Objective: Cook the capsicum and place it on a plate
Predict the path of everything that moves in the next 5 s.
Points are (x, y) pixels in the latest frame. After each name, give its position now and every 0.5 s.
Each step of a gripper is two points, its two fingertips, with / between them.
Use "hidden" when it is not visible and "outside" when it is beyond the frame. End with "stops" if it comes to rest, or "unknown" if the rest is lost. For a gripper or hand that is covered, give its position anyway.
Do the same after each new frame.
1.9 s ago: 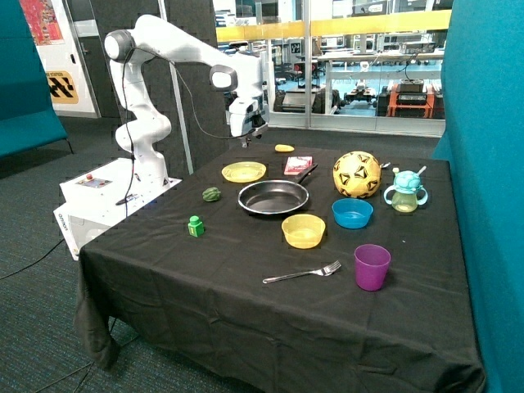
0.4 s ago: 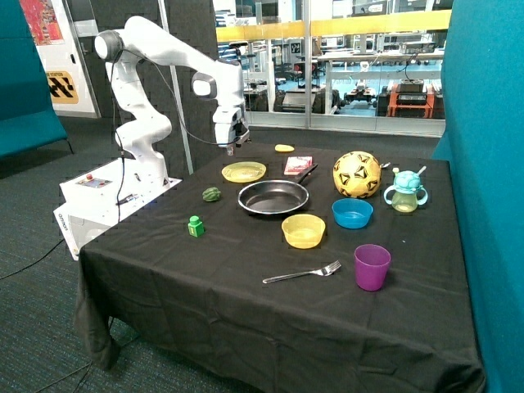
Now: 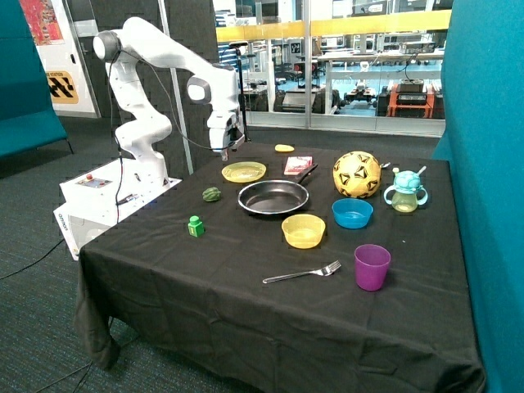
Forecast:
gripper: (227, 160)/(234, 153) (220, 166)/(228, 159) (215, 172)/(223, 163) (210, 177)/(218, 169) (204, 183)/(213, 175) (205, 188)/(213, 179) (204, 191)/(213, 182) (205, 193)/(213, 183) (204, 195)/(213, 185) stops

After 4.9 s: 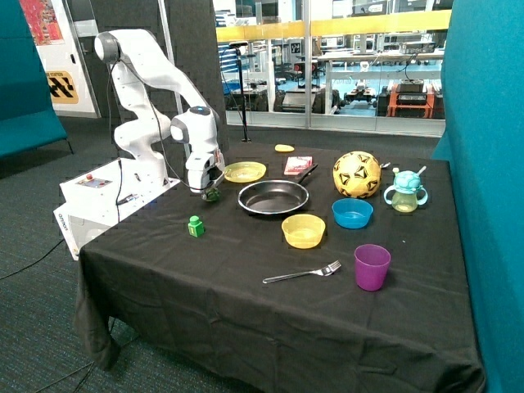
green capsicum: (211, 195) (211, 195) (211, 195) (212, 194) (220, 188) (227, 183) (237, 179) (249, 179) (260, 184) (267, 190) (267, 194)
gripper: (206, 198)/(215, 188) (208, 199)/(216, 190) (209, 198)/(214, 192) (209, 198)/(214, 193) (214, 193)/(220, 188) (224, 186)/(229, 181) (236, 182)/(240, 177) (249, 181)/(253, 176) (259, 186)/(264, 181) (265, 194)/(270, 188) (266, 197)/(271, 191)

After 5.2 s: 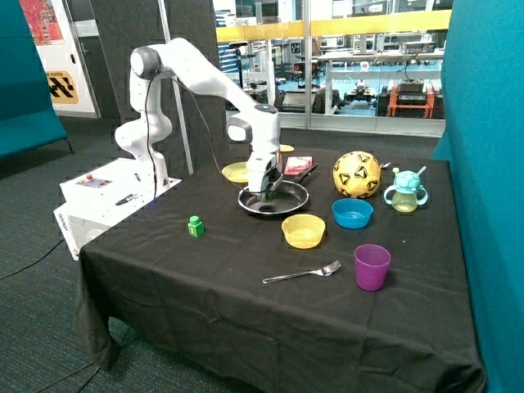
gripper: (265, 198)/(270, 192) (263, 198)/(268, 193) (261, 199)/(269, 190) (260, 190)/(268, 182) (259, 178)/(266, 169) (261, 166)/(266, 158) (265, 159)/(269, 152) (265, 157)/(270, 150) (261, 161)/(268, 154) (253, 168)/(262, 160) (249, 177)/(259, 169)

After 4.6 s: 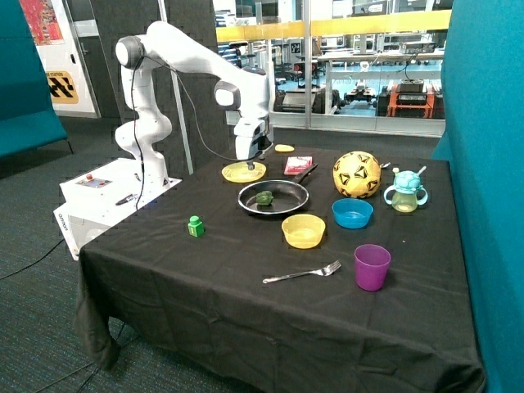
gripper: (252, 169)/(262, 162) (249, 179)/(259, 171) (251, 186)/(261, 177) (254, 192)/(264, 183) (258, 196)/(267, 187) (261, 198)/(269, 189) (262, 200)/(270, 191) (261, 201)/(269, 192) (261, 203)/(269, 194) stops

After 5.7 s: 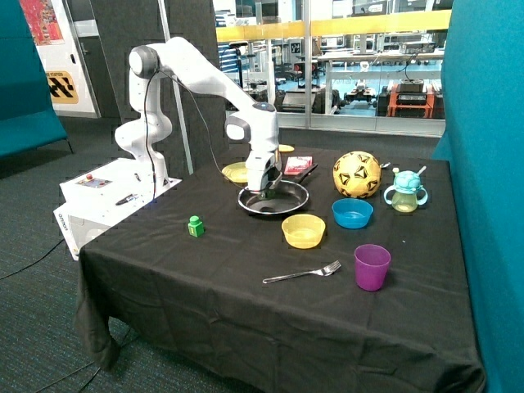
green capsicum: (267, 192) (269, 179) (269, 168) (265, 161) (260, 156) (256, 153) (253, 154) (252, 157) (250, 164) (248, 169) (246, 170)
gripper: (264, 196)/(269, 191) (269, 184)/(273, 179) (271, 172)/(273, 167) (268, 164)/(269, 159) (264, 158)/(263, 154) (260, 155)/(258, 151) (257, 156)/(255, 153) (256, 159)/(253, 155) (254, 167)/(251, 164) (251, 172)/(248, 168) (250, 173)/(247, 169)

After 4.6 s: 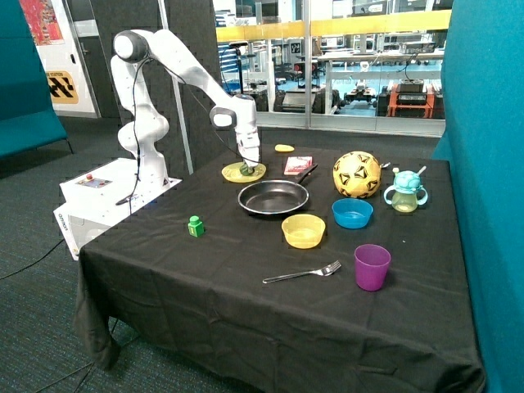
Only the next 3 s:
gripper: (251, 172)/(248, 168) (249, 173)/(247, 169) (248, 173)/(246, 169) (248, 172)/(246, 168) (250, 171)/(246, 165) (250, 169)/(247, 162) (250, 164)/(248, 157)

